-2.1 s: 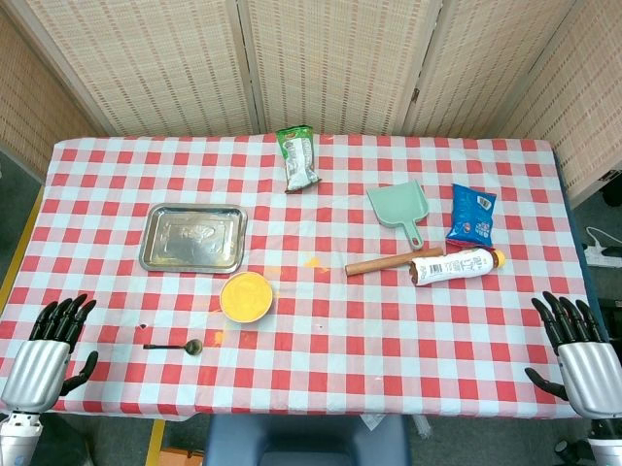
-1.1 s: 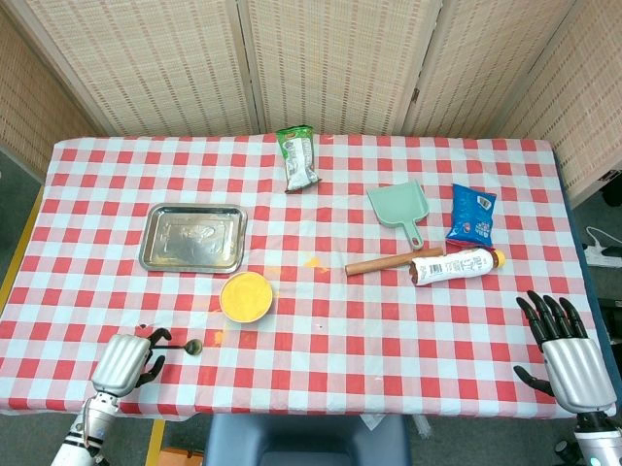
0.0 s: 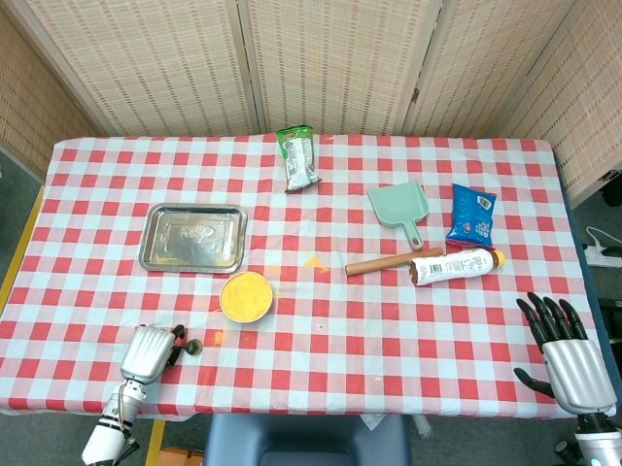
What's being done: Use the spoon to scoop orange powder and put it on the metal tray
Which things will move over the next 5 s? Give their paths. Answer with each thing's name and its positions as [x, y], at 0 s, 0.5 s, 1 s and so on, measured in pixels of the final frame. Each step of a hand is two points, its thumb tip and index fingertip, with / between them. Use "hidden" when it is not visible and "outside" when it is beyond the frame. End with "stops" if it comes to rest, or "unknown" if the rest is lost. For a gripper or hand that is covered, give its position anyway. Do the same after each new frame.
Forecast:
dark metal spoon: [178, 347] [178, 347] [177, 347] [176, 347] [175, 340] [181, 321] [214, 301] [233, 296] stops
left robot hand: [179, 349]/[183, 337] [180, 350]/[184, 340] [180, 349]/[184, 341] [179, 349]/[182, 342] [177, 342]/[179, 335] [183, 324]/[184, 316] [218, 304]/[220, 295] [235, 298]/[242, 282] [235, 296]/[244, 272] [211, 292]/[214, 279] [205, 294]/[210, 279]
right robot hand: [515, 369]/[517, 300] [514, 370]/[516, 301] [514, 371]/[515, 301] [514, 371]/[515, 302] [513, 371]/[515, 302] [515, 371]/[518, 301] [521, 366]/[527, 296] [524, 364]/[531, 295] [525, 364]/[531, 295] [520, 367]/[525, 299] [516, 369]/[519, 301]

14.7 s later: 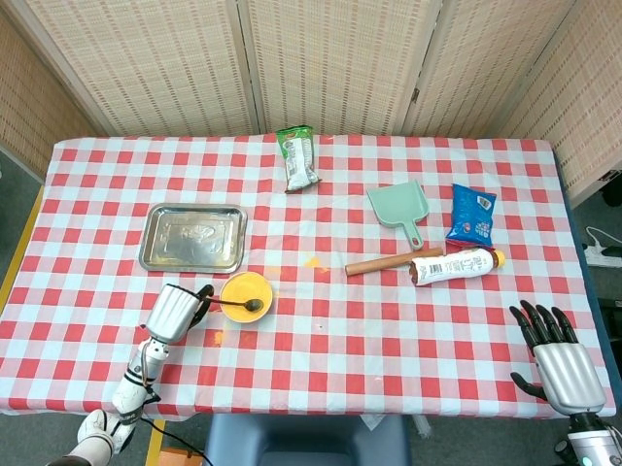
dark metal spoon: [235, 304] [235, 305] [233, 308] [232, 311] [229, 307] [229, 302] [230, 303] [228, 301] [228, 290] [228, 291] [228, 297]
left robot hand: [209, 301]/[212, 293] [209, 302]/[210, 295] [208, 305]/[209, 297] [207, 309]/[209, 302] [203, 303]/[205, 297] [202, 297]/[205, 290] [205, 297]/[208, 290] [204, 294]/[208, 287] [206, 285]/[209, 278] [206, 287]/[208, 280] [206, 294]/[209, 286]

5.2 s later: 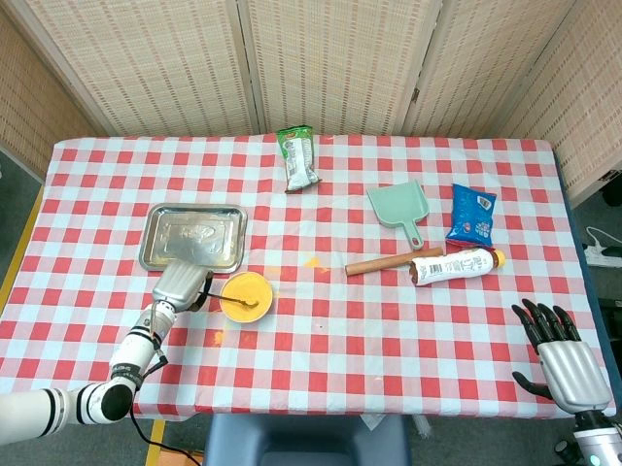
dark metal spoon: [228, 299] [229, 289] [229, 283] [228, 284] [227, 294] [224, 284] [221, 282] [220, 287] [224, 294] [220, 304] [223, 301]
left robot hand: [206, 295]/[209, 287] [207, 285]/[209, 277] [206, 280]/[208, 272] [205, 283]/[207, 275] [205, 290]/[207, 283] [203, 281]/[205, 273] [200, 278]/[203, 270] [198, 284]/[202, 276] [201, 288]/[205, 280] [196, 297]/[200, 289] [199, 294]/[204, 286]

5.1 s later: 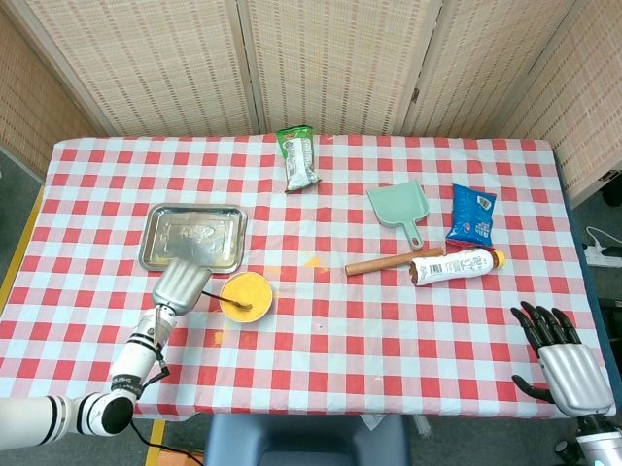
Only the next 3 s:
dark metal spoon: [224, 300] [224, 289] [223, 290] [220, 306] [213, 281] [199, 250] [199, 246]
left robot hand: [200, 293]/[205, 285] [201, 282]/[205, 274] [200, 284]/[204, 276] [197, 300]/[201, 292] [189, 277]/[193, 268] [176, 249]/[179, 240] [175, 242]/[180, 220]

